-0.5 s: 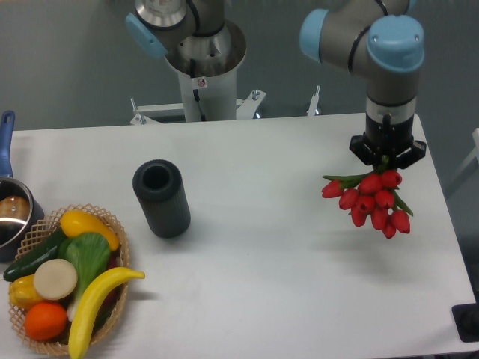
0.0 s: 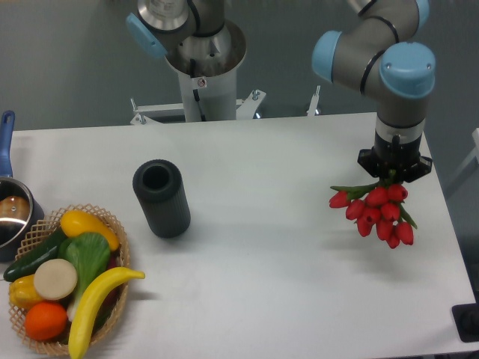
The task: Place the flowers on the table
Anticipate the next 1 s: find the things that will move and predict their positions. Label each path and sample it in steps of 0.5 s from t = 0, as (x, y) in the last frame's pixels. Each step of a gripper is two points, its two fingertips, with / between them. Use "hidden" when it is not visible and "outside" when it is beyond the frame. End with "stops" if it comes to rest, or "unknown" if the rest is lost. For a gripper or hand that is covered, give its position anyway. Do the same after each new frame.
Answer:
bunch of red tulips: (378, 210) (367, 234) (354, 239)
robot gripper: (388, 182)/(397, 184) (380, 208)/(388, 209) (370, 206)/(412, 214)

